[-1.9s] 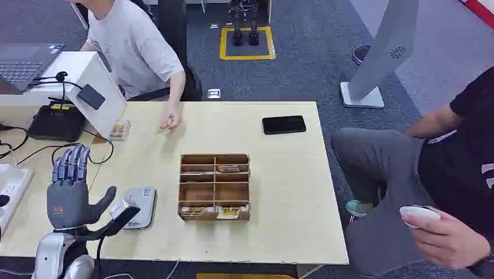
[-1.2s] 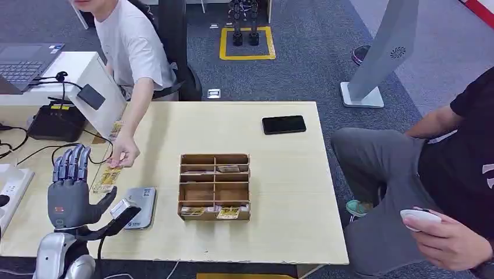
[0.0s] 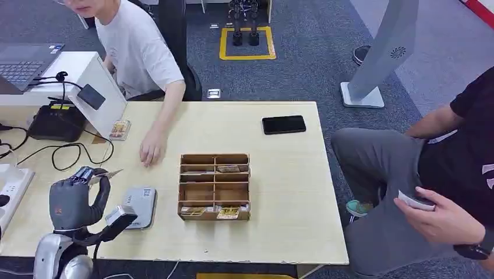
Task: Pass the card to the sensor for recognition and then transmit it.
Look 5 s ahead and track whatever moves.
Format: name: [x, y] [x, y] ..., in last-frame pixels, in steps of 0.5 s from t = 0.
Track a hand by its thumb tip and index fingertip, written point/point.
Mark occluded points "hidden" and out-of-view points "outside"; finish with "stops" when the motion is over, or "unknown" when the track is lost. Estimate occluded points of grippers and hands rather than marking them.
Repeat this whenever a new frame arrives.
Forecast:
yellow printed card: [106, 176] [137, 181] [137, 182] [137, 185] [137, 191] [137, 196] [139, 195] [137, 177] [99, 142] [107, 136] [116, 130]
grey card reader: [139, 207] [139, 207] [139, 207] [139, 207] [139, 207] [140, 207] [145, 205] [165, 200] stops
white handheld controller: [421, 206] [404, 207] [396, 232] [390, 242] [386, 242] [381, 241] [390, 228] [405, 218] [383, 201] [392, 197] [401, 194]
left robot hand: [105, 178]/[103, 171] [132, 183]/[130, 173] [131, 185]/[129, 175] [132, 188]/[130, 179] [134, 193]/[132, 185] [136, 198]/[135, 190] [140, 197]/[137, 190] [135, 177]/[125, 173] [98, 144]/[87, 137] [105, 145]/[88, 126] [111, 146]/[88, 115]
human hand (person in white shirt) on the left: [141, 158]/[145, 165] [140, 152]/[142, 160] [138, 154]/[141, 161] [137, 155]/[142, 161] [137, 154]/[142, 161] [137, 154]/[143, 160] [138, 154]/[143, 160] [138, 153]/[142, 159] [137, 148]/[140, 155] [133, 138]/[133, 145] [128, 127]/[126, 135]
human hand (person in black shirt) on the right: [417, 189]/[394, 200] [401, 193]/[381, 206] [390, 220]/[373, 233] [383, 230]/[368, 244] [379, 230]/[365, 243] [375, 230]/[362, 242] [388, 216]/[369, 227] [406, 207]/[382, 215] [380, 185]/[362, 193] [391, 182]/[371, 190] [401, 178]/[380, 186]

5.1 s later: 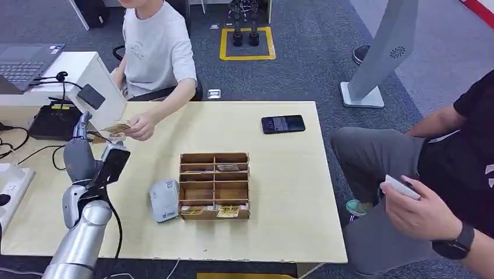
yellow printed card: [117, 129] [132, 126] [127, 126] [129, 124] [125, 125] [122, 126] stops
grey card reader: [165, 200] [165, 200] [165, 200] [165, 200] [165, 200] [165, 200] [165, 200] [161, 199] [142, 195] [134, 193] [134, 193]
yellow printed card: [193, 210] [193, 210] [193, 210] [193, 210] [193, 210] [193, 210] [193, 210] [193, 210] [193, 210] [190, 203] [184, 192]
white handheld controller: [403, 193] [481, 170] [465, 169] [431, 179] [419, 189] [409, 196] [411, 193] [411, 192] [410, 195] hidden hidden
left robot hand: [113, 146]/[88, 113] [155, 169]/[128, 123] [181, 209]/[171, 158] [196, 224]/[198, 179] [196, 228]/[199, 184] [195, 230]/[198, 187] [194, 227]/[194, 183] [196, 224]/[194, 183] [193, 216]/[194, 199] [187, 204]/[190, 196] [179, 189]/[182, 181]
human hand (person in white shirt) on the left: [127, 125]/[124, 133] [143, 125]/[141, 131] [134, 124]/[131, 132] [134, 119]/[125, 132] [130, 121]/[124, 131] [125, 122]/[120, 131] [123, 131]/[121, 142] [144, 168]/[147, 177] [134, 160]/[135, 170] [131, 152]/[131, 162] [134, 143]/[133, 153]
human hand (person in black shirt) on the right: [403, 177]/[381, 185] [487, 160]/[460, 157] [471, 162]/[445, 158] [436, 172]/[412, 171] [425, 181]/[399, 182] [416, 187]/[389, 190] [418, 185]/[391, 187] [417, 184]/[392, 186] [415, 187]/[393, 190] outside outside

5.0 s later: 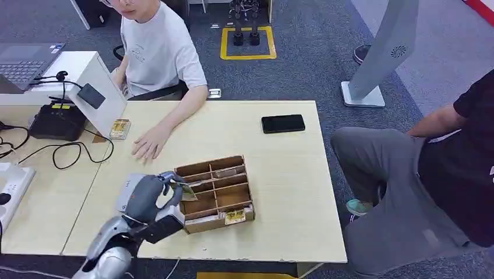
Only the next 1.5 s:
yellow printed card: [184, 192] [152, 164] [121, 137] [95, 115]
left robot hand: [179, 189]/[182, 181] [150, 163]/[148, 152] [122, 137]/[114, 123] [99, 116]/[86, 100]
human hand (person in white shirt) on the left: [134, 143]/[133, 153] [125, 133]/[123, 142] [116, 124]/[113, 131] [109, 116]/[105, 122]

